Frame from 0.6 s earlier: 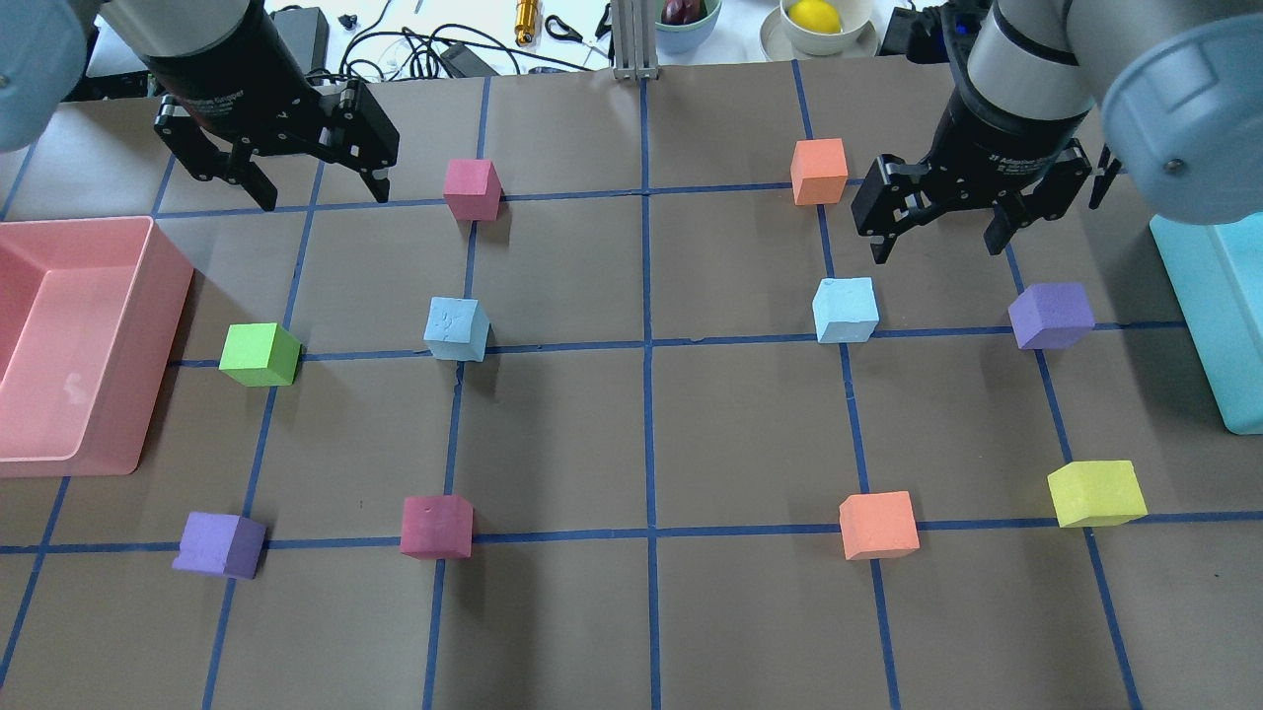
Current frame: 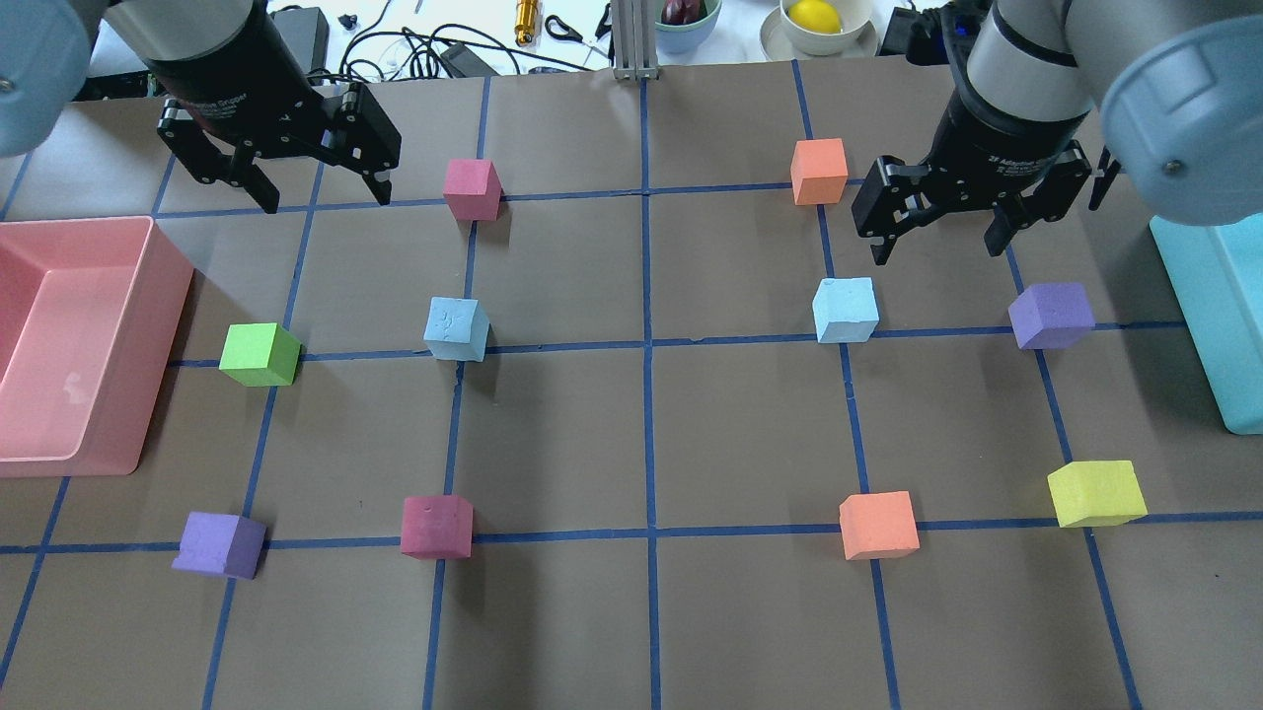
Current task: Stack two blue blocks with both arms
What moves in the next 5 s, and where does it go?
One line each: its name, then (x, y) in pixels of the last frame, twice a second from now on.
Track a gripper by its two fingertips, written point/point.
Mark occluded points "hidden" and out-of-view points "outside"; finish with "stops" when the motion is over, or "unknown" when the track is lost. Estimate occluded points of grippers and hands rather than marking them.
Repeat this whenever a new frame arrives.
light blue block: (456, 329) (456, 329) (456, 329) (456, 329) (456, 329) (456, 329) (456, 329) (456, 329) (456, 329) (461, 321) (460, 302)
light blue block: (845, 310) (845, 310) (845, 310) (845, 310) (845, 310) (845, 310) (839, 301) (761, 313) (689, 348) (656, 367) (649, 372)
robot's left gripper: (281, 207)/(384, 198) (283, 215)/(385, 206) (284, 216)/(386, 207) (284, 217)/(386, 208) (294, 231)/(393, 222) (351, 260)/(434, 256) (395, 308)/(467, 306) (413, 328)/(480, 326) (424, 333)/(491, 333) (440, 327)/(479, 327) (439, 300)/(473, 300)
robot's right gripper: (881, 256)/(985, 248) (887, 264)/(990, 256) (860, 260)/(946, 256) (835, 271)/(910, 268) (809, 285)/(878, 286) (813, 309)/(879, 307) (822, 308)/(863, 306) (723, 321)/(768, 320) (655, 356)/(699, 356) (638, 370)/(681, 369) (629, 374)/(672, 374)

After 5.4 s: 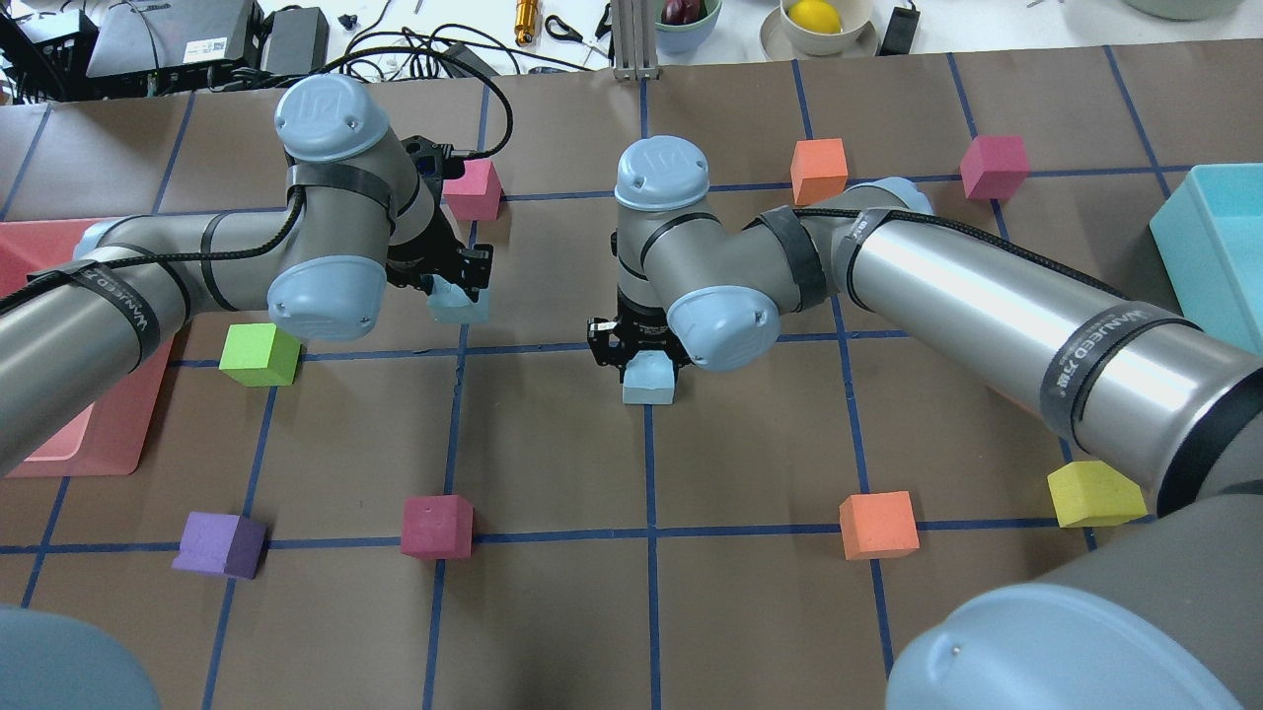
light blue block: (460, 294) (460, 287) (488, 293) (588, 323) (644, 354) stops
robot's left gripper: (439, 295)/(474, 295) (436, 289)/(471, 289) (467, 294)/(503, 290) (574, 325)/(611, 320) (623, 354)/(661, 349) (629, 364)/(667, 359) (613, 358)/(686, 349) (576, 293)/(657, 285) (392, 218)/(482, 220) (292, 207)/(391, 208) (282, 223)/(383, 225)
robot's right gripper: (628, 376)/(672, 376) (619, 360)/(690, 362) (678, 287)/(754, 294) (786, 237)/(874, 247) (860, 223)/(960, 225) (862, 241)/(966, 244) (862, 239)/(967, 242) (866, 236)/(973, 236) (851, 236)/(955, 232) (862, 239)/(967, 237) (879, 234)/(986, 234)

